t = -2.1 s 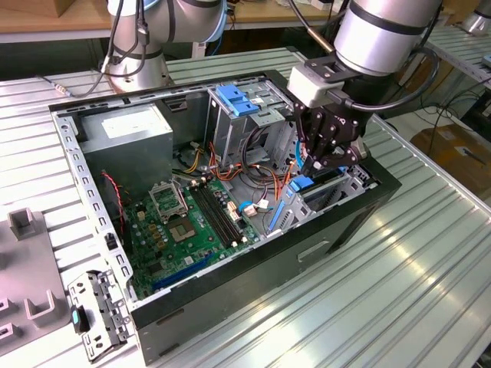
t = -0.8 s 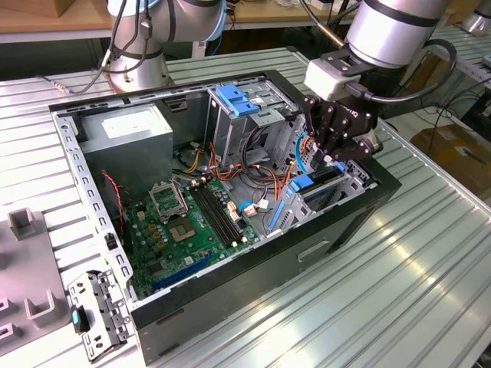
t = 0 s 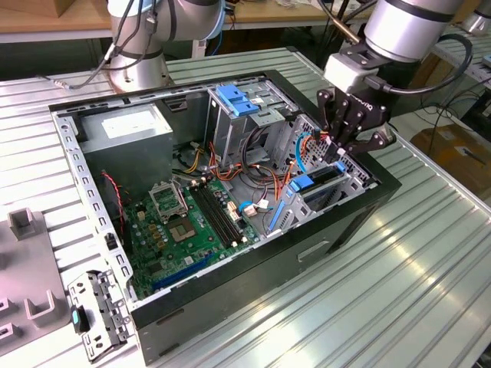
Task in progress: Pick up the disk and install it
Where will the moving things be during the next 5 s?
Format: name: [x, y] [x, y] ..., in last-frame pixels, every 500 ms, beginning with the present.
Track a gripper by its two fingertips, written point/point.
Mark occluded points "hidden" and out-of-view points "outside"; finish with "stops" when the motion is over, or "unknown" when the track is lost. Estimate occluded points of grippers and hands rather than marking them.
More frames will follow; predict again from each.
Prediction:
gripper: [333, 156]/[333, 156] [337, 148]/[337, 149] [339, 146]/[340, 147] [344, 144]/[344, 144] [348, 141]/[348, 141] [349, 139]/[349, 139] [350, 136]/[350, 137] [351, 129]/[351, 129] stops

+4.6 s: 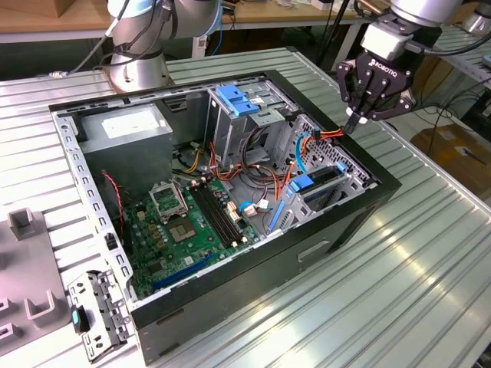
gripper: [351, 127]/[351, 128] [351, 127]/[351, 128] [351, 127]/[351, 128] [352, 127]/[352, 127] [348, 122]/[349, 122] [347, 121]/[349, 121] [343, 120]/[351, 124] stops

